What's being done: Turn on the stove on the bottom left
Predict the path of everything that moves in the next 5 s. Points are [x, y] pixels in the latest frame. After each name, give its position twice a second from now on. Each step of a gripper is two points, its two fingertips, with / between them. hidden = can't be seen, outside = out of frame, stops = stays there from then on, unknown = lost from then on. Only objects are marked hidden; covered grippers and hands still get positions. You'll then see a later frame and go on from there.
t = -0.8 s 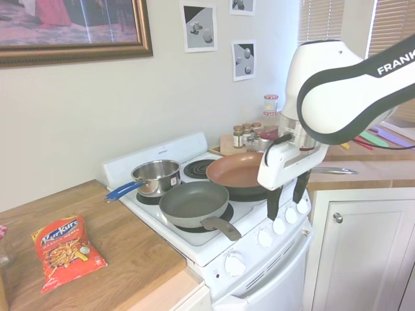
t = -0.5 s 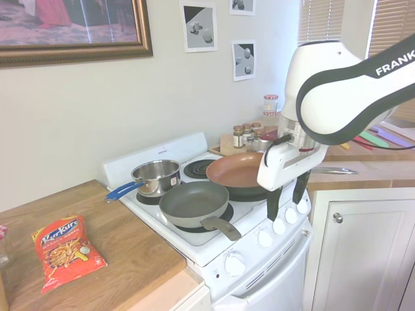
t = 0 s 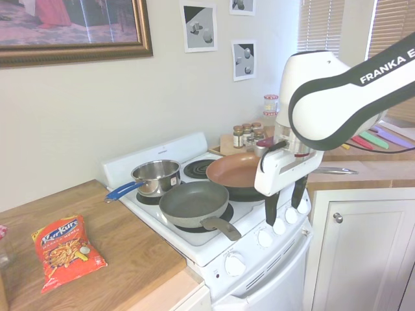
gripper: [294, 207]/[274, 220] [289, 212]/[268, 225] [287, 217]/[267, 228] [285, 218]/[265, 230] [281, 220]/[266, 229] [278, 221]/[271, 225] [274, 225]/[274, 225] [272, 228]/[272, 228] [269, 229]/[269, 229] [268, 229]/[268, 229] [265, 231]/[265, 231]

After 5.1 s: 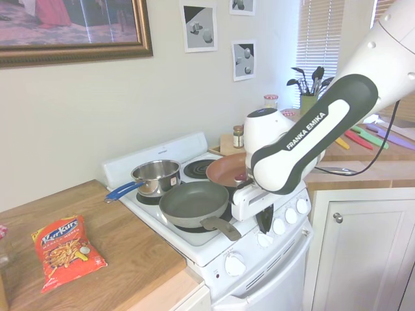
gripper: [265, 231]/[265, 231] [265, 232]/[265, 232] [262, 236]/[262, 236] [264, 242]/[264, 242] [264, 244]/[264, 244] [265, 244]/[265, 244] [266, 246]/[266, 246] [262, 249]/[262, 249] [254, 251]/[254, 251] [270, 256]/[270, 256] [286, 247]/[286, 247]

